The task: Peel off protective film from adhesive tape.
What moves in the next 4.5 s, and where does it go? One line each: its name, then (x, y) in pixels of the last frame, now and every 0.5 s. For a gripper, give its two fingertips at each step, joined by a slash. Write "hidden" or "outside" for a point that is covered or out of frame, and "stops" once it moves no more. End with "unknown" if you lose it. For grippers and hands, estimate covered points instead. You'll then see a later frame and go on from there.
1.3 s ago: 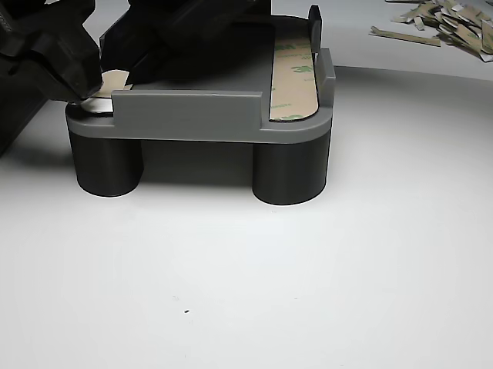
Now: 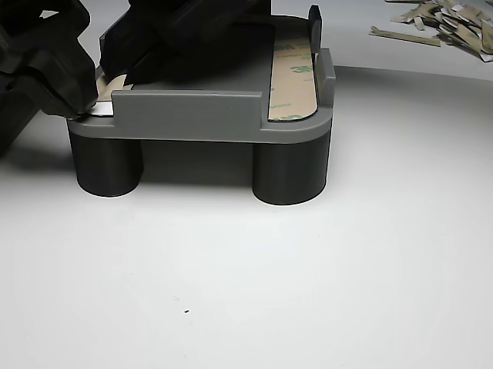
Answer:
left gripper: (87, 112)/(75, 118) (86, 114)/(74, 120) (85, 116)/(73, 121) (83, 115)/(70, 121) (79, 105)/(64, 111) (75, 98)/(59, 102) outside outside outside outside

